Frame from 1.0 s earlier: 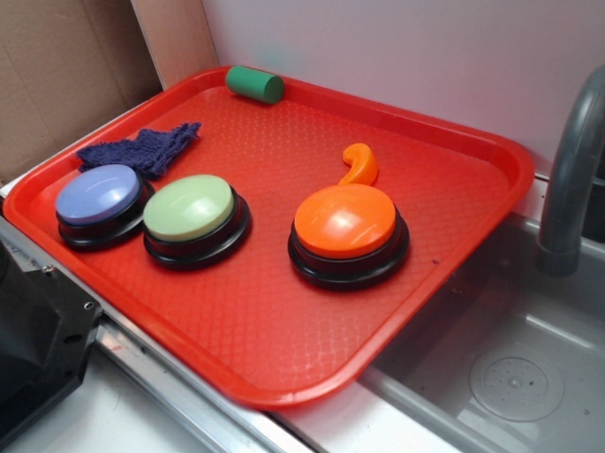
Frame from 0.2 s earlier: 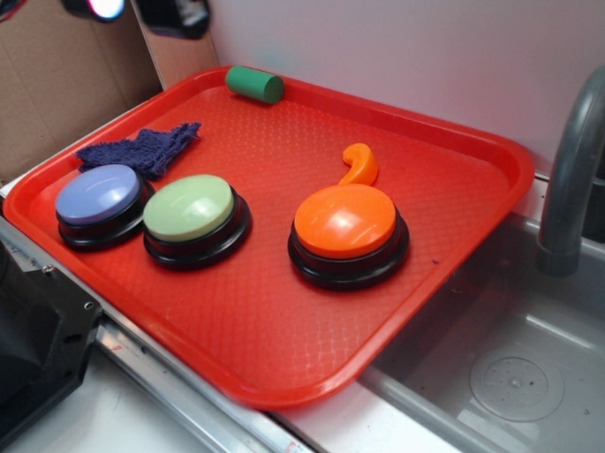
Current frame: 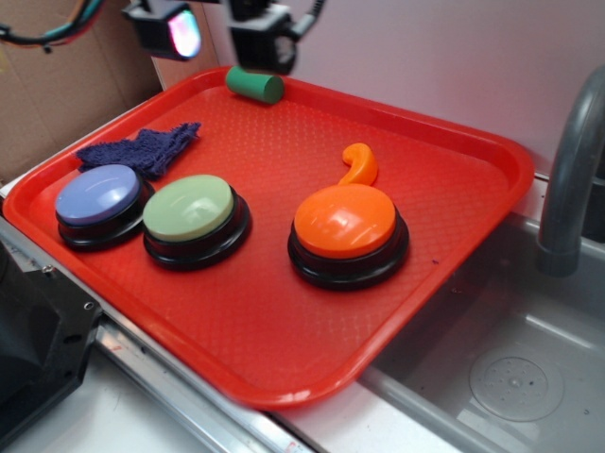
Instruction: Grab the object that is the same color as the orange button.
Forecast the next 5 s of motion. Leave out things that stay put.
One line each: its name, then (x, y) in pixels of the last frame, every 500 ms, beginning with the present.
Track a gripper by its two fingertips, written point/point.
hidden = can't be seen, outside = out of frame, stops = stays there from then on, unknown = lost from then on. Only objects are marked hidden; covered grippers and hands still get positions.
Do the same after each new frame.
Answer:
orange curved plastic toy: (359, 165) (359, 165) (359, 165) (359, 165) (359, 165) (356, 167) (355, 167) (355, 167) (355, 167) (357, 170) (345, 175)
robot's right gripper: (192, 64)/(266, 72) (232, 82)/(309, 90) (273, 101)/(352, 110) (328, 153)/(402, 162) (334, 175)/(403, 186) (332, 178)/(371, 185) (294, 89)/(321, 91) (327, 143)/(384, 152) (334, 173)/(392, 190) (364, 179)/(400, 191) (354, 180)/(385, 190)

